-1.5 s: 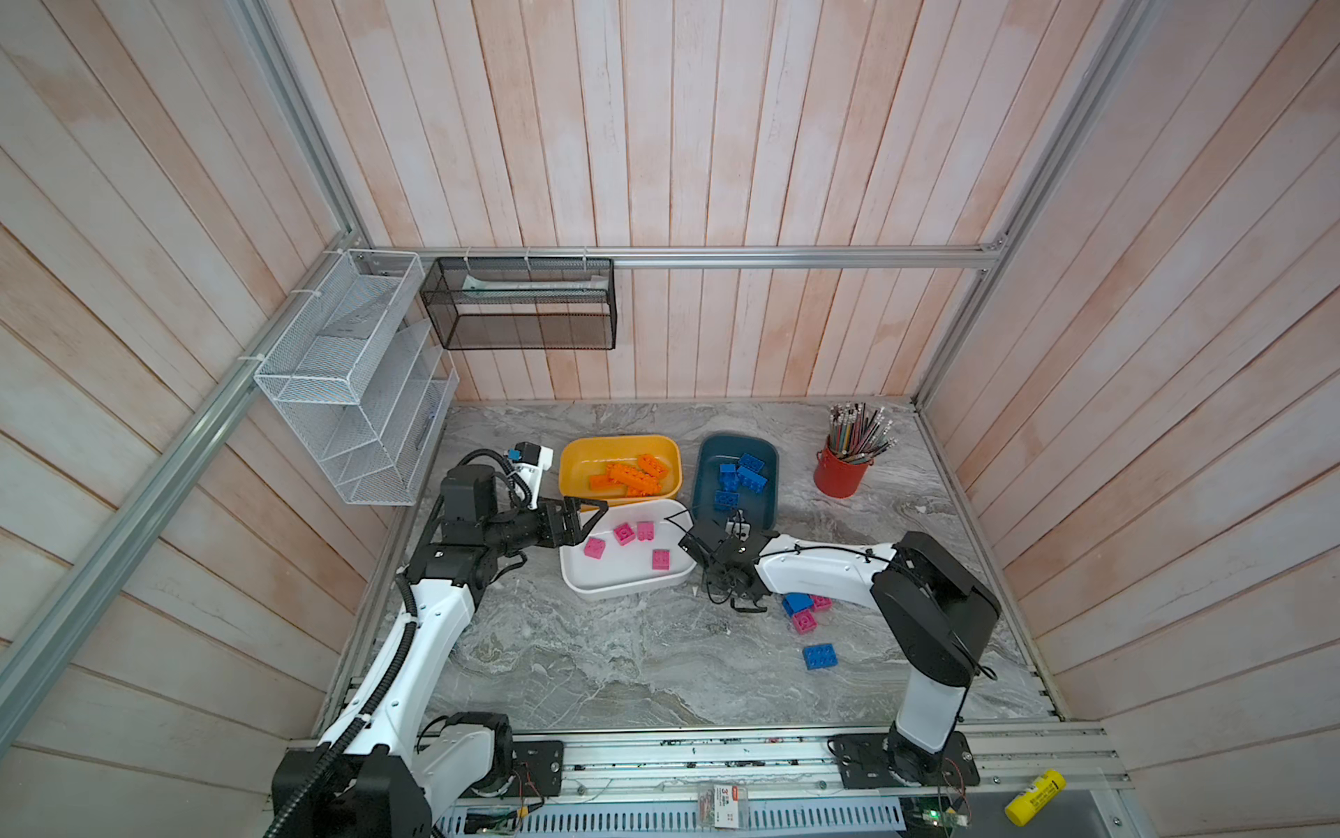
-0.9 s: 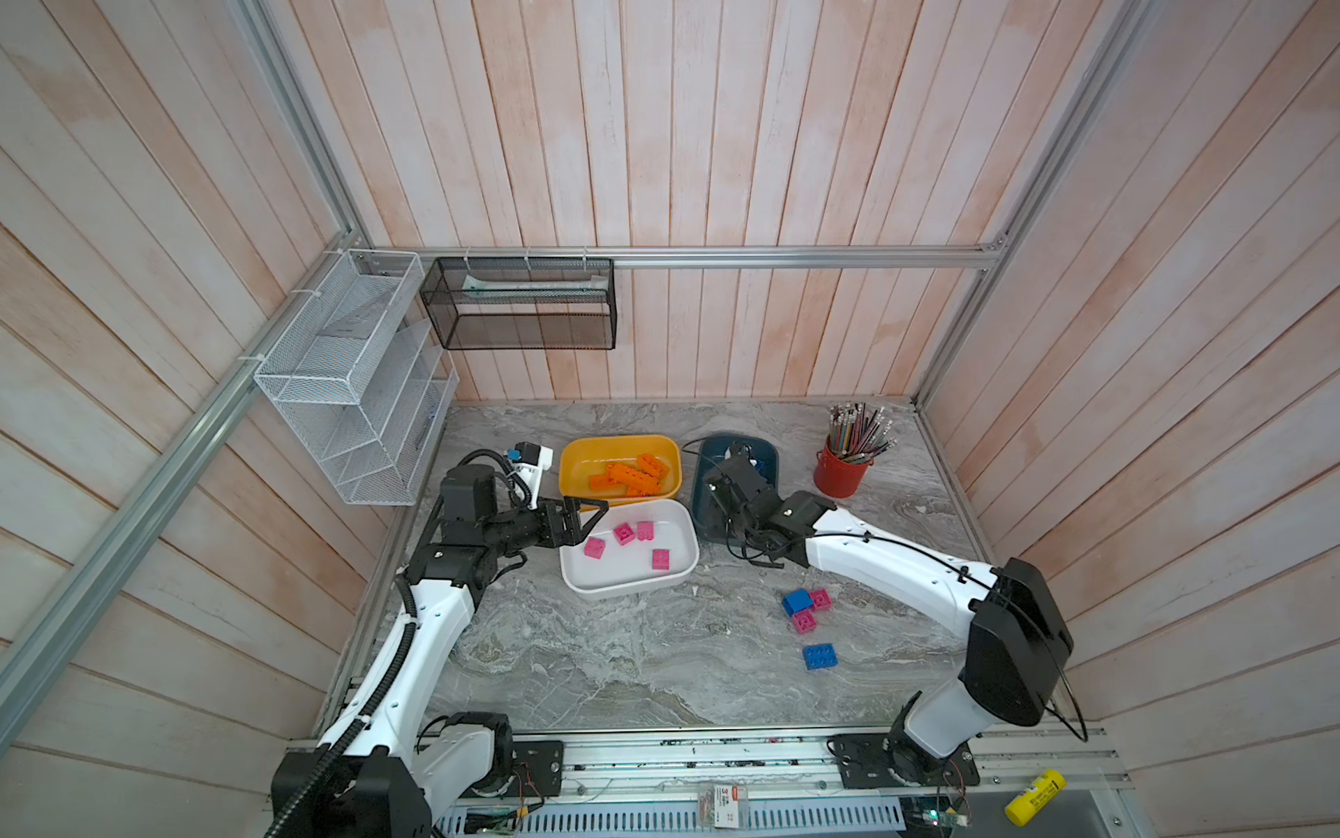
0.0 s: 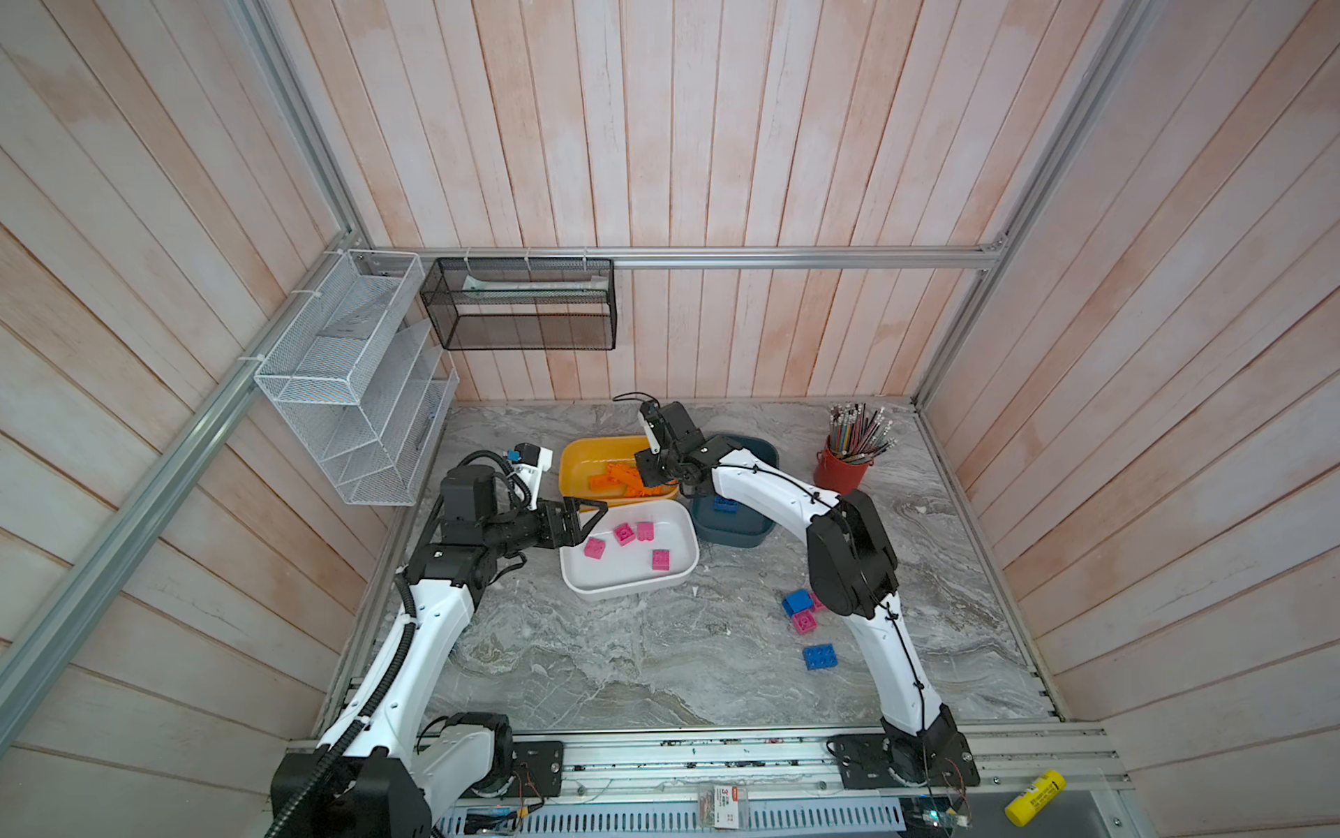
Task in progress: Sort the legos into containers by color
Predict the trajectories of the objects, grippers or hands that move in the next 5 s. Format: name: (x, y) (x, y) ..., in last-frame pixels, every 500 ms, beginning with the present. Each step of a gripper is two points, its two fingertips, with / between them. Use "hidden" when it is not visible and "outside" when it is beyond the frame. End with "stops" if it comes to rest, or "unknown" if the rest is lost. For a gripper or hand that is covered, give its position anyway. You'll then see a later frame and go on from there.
robot's left gripper: (570, 507)/(605, 507) (576, 506)/(609, 506) (595, 510)/(627, 511) stops
robot's right gripper: (636, 465)/(660, 456) (720, 501)/(753, 486) (781, 565)/(807, 541) (790, 594)/(810, 565) (806, 609)/(820, 575) (802, 611)/(813, 576) (793, 596)/(805, 562) (793, 594)/(804, 562) (790, 593)/(798, 571) (786, 566)/(793, 552) (743, 505)/(751, 492)

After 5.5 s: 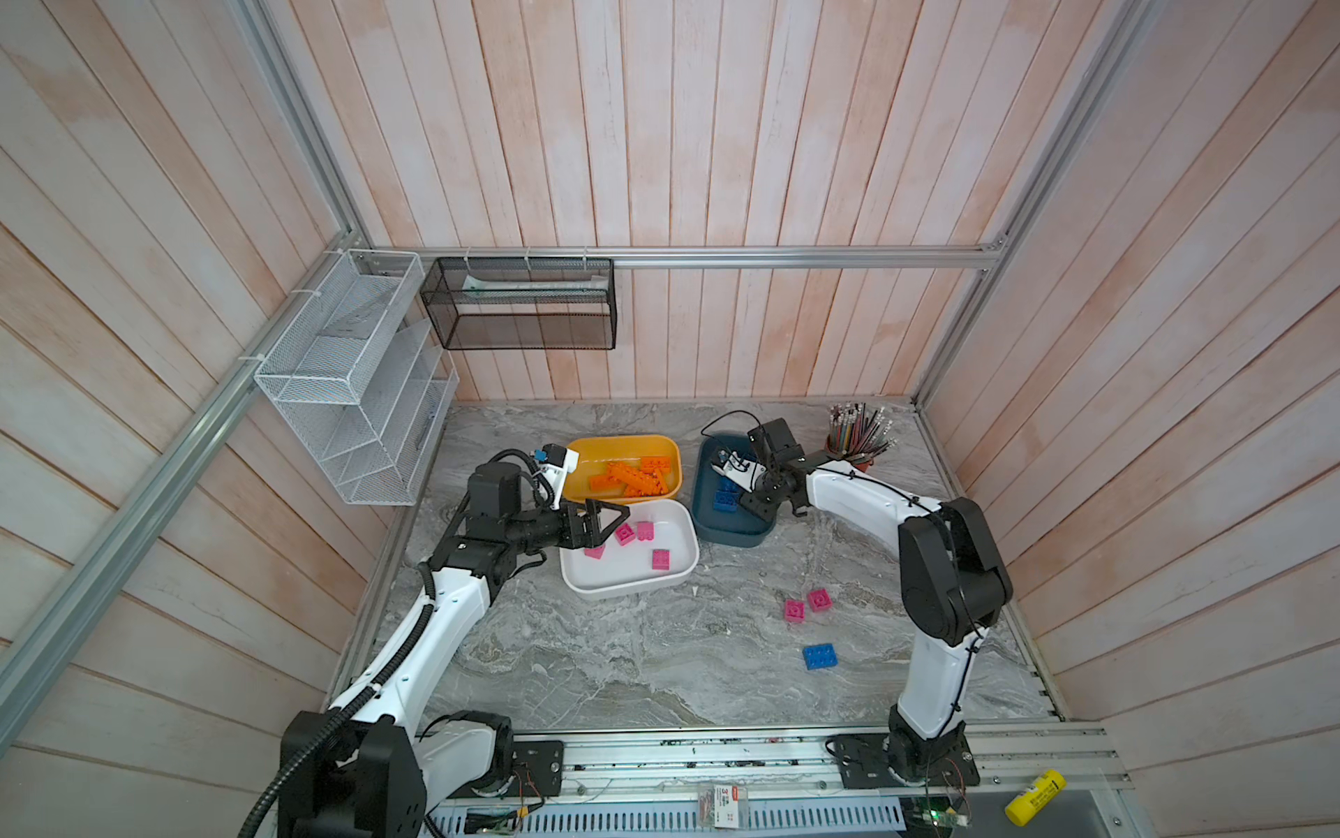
pink lego brick: (794, 610) (794, 610) hidden hidden hidden hidden hidden (668, 538) stops
robot's right gripper: (743, 505)/(756, 483) (768, 515)/(795, 499) (775, 604)/(810, 604) (777, 617)/(810, 618) (781, 603)/(797, 603) (674, 509)/(688, 506) (653, 524)/(666, 519) (663, 514)/(687, 504) (777, 546)/(815, 537) (801, 590)/(843, 590) (799, 598)/(829, 597)

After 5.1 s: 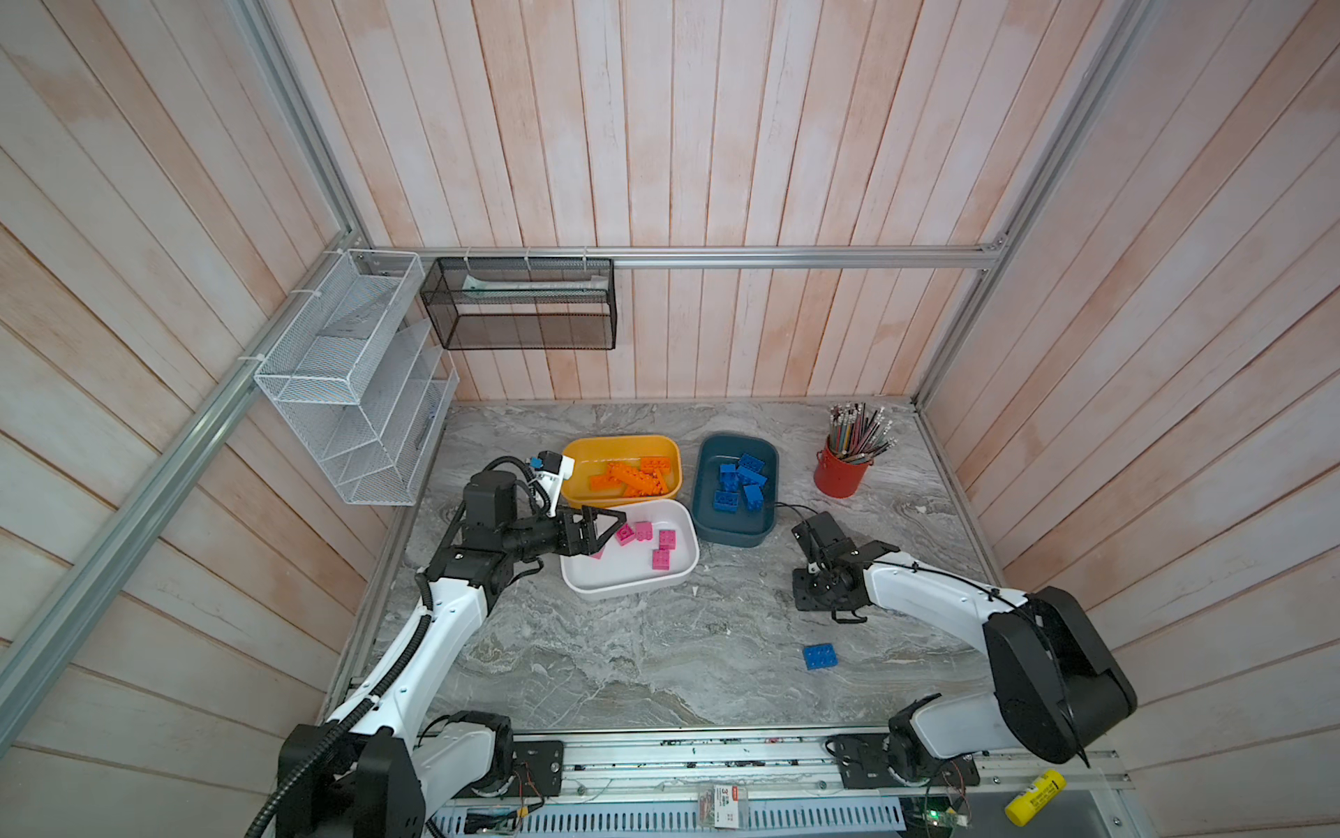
robot's left gripper: (592, 515)/(624, 517) (592, 517)/(624, 519) (577, 513)/(612, 515) (577, 517)/(611, 518) (593, 524)/(624, 526) (627, 540)/(656, 544) (631, 539)/(659, 544) (629, 538)/(658, 543) (628, 537)/(657, 543) (627, 537)/(657, 543) (619, 526)/(651, 532)
robot's right gripper: (801, 596)/(825, 596) (776, 550)/(791, 550) (651, 536)/(664, 532) (635, 540)/(659, 531) (736, 564)/(771, 559) (789, 625)/(828, 640) (795, 642)/(832, 674) (800, 628)/(829, 653) (801, 635)/(821, 647) (791, 600)/(808, 606) (740, 493)/(756, 496)

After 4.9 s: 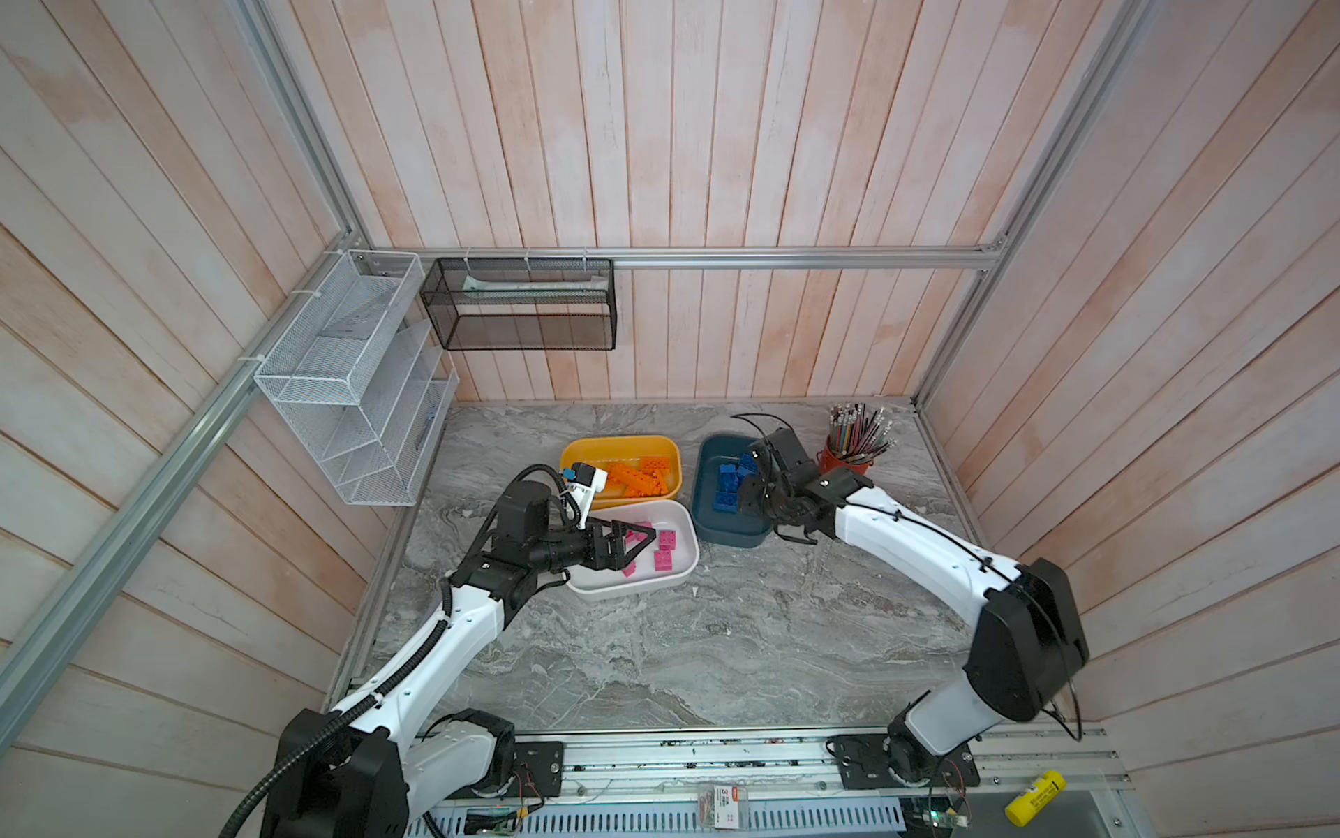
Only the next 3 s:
robot's left gripper: (622, 527)/(654, 533) (606, 523)/(639, 527) (581, 513)/(621, 515) (479, 507)/(530, 494) (488, 506)/(536, 500) stops
robot's right gripper: (746, 497)/(761, 500) (734, 506)/(755, 507) (770, 481)/(805, 483) (851, 500)/(904, 506) (843, 520)/(894, 520) (847, 507)/(898, 506) (848, 502)/(899, 500)

